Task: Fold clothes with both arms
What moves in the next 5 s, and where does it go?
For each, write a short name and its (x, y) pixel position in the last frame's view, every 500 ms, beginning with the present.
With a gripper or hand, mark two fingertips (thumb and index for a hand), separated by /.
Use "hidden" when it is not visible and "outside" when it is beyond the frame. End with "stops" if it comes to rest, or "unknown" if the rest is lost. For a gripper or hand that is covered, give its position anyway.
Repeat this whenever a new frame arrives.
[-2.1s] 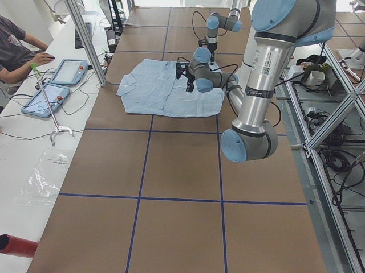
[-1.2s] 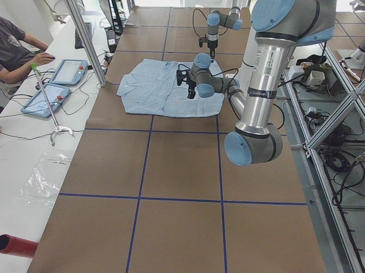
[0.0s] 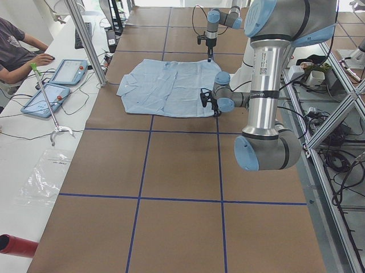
light blue shirt: (171, 89) (170, 89) (169, 89) (167, 88) (166, 88) (162, 88) (157, 88) (153, 88) (152, 87) stops
robot's left gripper: (215, 117)/(213, 110) (214, 113)/(213, 112) (213, 110)/(213, 110) (211, 109)/(211, 109) (207, 109)/(207, 108) (203, 107)/(203, 107) (188, 96)/(188, 96) (165, 95)/(165, 95) (155, 94)/(155, 94) (140, 97)/(140, 97) (133, 101)/(133, 101)
robot's right gripper: (209, 61)/(209, 61) (208, 61)/(208, 61) (205, 59)/(205, 59) (203, 58)/(203, 58) (202, 56)/(202, 56) (199, 52)/(199, 52) (191, 49)/(191, 49) (177, 47)/(177, 47) (163, 45)/(163, 45) (153, 45)/(153, 45) (147, 49)/(147, 49)

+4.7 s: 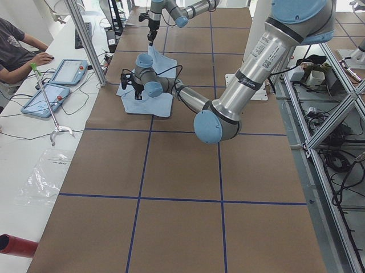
light blue shirt: (149, 86) (149, 87) (149, 88) (149, 89) (149, 89) (149, 89) (149, 89) (149, 89) (150, 89) (150, 88) (161, 84)
hand on the right: outside outside (40, 52)/(44, 53) (58, 45)/(62, 44) (73, 40)/(79, 36) stops
robot's left gripper: (136, 99)/(136, 99) (132, 103)/(132, 103) (131, 106)/(131, 106) (130, 107)/(130, 107) (130, 108)/(130, 105) (131, 111)/(130, 100) stops
robot's right gripper: (151, 46)/(151, 46) (146, 50)/(146, 50) (145, 52)/(145, 52) (146, 53)/(146, 53) (146, 54)/(146, 53) (147, 55)/(150, 50) (158, 58)/(160, 53) (168, 61)/(170, 57) (171, 62)/(171, 60) (171, 61)/(171, 61) (185, 56)/(185, 56)

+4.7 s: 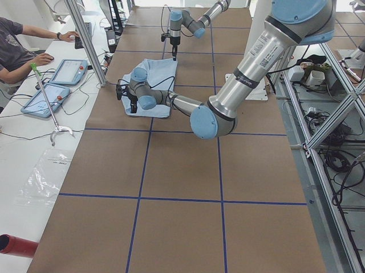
light blue shirt: (150, 88) (167, 82) (184, 75) (194, 72) (196, 72) (197, 72) (197, 72) (197, 72) (197, 72) (197, 72) (195, 73)
robot's left gripper: (132, 113)/(131, 100) (133, 113)/(132, 101) (134, 114)/(133, 101) (137, 112)/(135, 99) (147, 104)/(146, 92) (174, 95)/(171, 84) (185, 97)/(182, 88) (186, 100)/(183, 92) (188, 101)/(184, 93) (189, 100)/(186, 93) (189, 93)/(189, 93)
robot's right gripper: (174, 60)/(174, 60) (193, 53)/(193, 53) (221, 50)/(221, 50) (235, 51)/(234, 50) (225, 52)/(222, 48) (212, 48)/(211, 44) (209, 47)/(208, 43) (209, 48)/(208, 44) stops

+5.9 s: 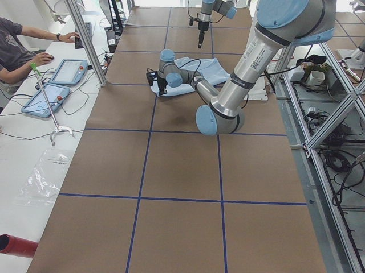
light blue shirt: (190, 76) (178, 80) (170, 83) stops
hand on the right: (74, 41)/(79, 36) (74, 41)/(79, 36) (74, 41)/(79, 36) (74, 41)/(79, 36) (74, 41)/(79, 36) (60, 44)/(65, 41) (48, 46)/(52, 46) outside outside outside outside
robot's left gripper: (161, 95)/(161, 95) (136, 96)/(136, 96) (130, 93)/(130, 93) (129, 100)/(129, 92) (136, 100)/(138, 89) (148, 98)/(149, 86) (151, 98)/(153, 86) stops
robot's right gripper: (199, 48)/(200, 44) (197, 51)/(197, 46) (197, 51)/(197, 47) (196, 54)/(196, 50) (197, 63)/(197, 58) (198, 73)/(197, 66) (201, 77)/(199, 70) (202, 79)/(200, 71) (202, 79)/(199, 71) (200, 76)/(197, 68) (199, 67)/(196, 59)

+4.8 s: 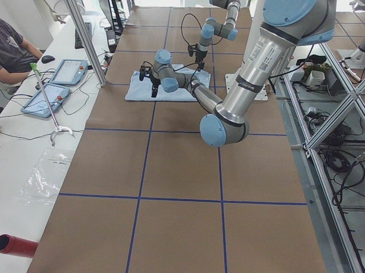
robot's left gripper: (152, 97)/(154, 85) (153, 96)/(154, 84) (169, 93)/(169, 81) (196, 94)/(194, 83) (206, 98)/(202, 87) (207, 101)/(203, 91) (209, 102)/(206, 94) (208, 100)/(206, 95) stops
robot's right gripper: (199, 71)/(196, 63) (197, 63)/(195, 54) (198, 58)/(196, 51) (199, 57)/(198, 51) stops

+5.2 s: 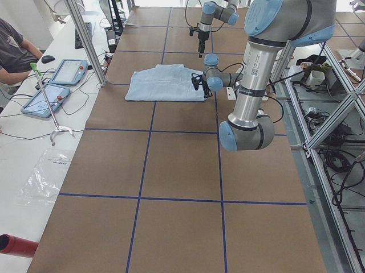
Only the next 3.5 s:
robot's left gripper: (206, 98)/(205, 97) (206, 92)/(206, 92) (206, 90)/(206, 89) stops
robot's right gripper: (200, 57)/(199, 52) (201, 58)/(200, 52) (205, 64)/(207, 59) (204, 70)/(210, 65) (204, 76)/(211, 71) (206, 78)/(213, 72) stops

